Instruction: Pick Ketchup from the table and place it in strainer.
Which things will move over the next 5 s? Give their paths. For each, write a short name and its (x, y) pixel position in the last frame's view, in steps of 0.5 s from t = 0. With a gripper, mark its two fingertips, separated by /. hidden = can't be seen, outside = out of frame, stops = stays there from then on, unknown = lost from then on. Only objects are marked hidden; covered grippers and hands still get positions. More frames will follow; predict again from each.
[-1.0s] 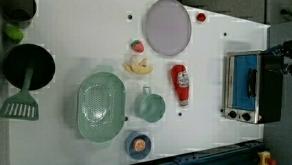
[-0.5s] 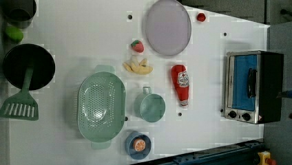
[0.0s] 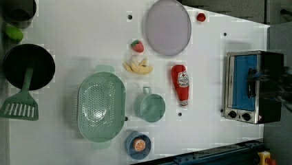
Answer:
red ketchup bottle: (181, 84) (181, 84) (181, 84) (180, 84) (182, 84) (193, 84) (207, 82) (229, 75) (190, 84) (150, 93) (119, 101)
black robot gripper: (270, 96)/(247, 78) (216, 83)/(208, 84) (205, 86)/(195, 87) (194, 88)/(181, 89) (187, 91)/(172, 91) (199, 90)/(185, 91) (214, 88)/(200, 89) (233, 81)/(217, 81) (194, 92)/(178, 91) (154, 103)/(138, 101) (131, 108)/(114, 106)

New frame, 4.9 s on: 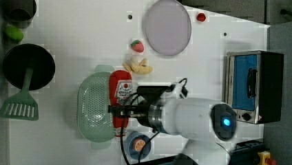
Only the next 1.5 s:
red ketchup bottle: (120, 100) (113, 102) (106, 104) (99, 106)
black robot gripper: (125, 111)/(109, 109) (151, 101)/(132, 98) (177, 92)/(156, 86) (203, 82)/(180, 75)

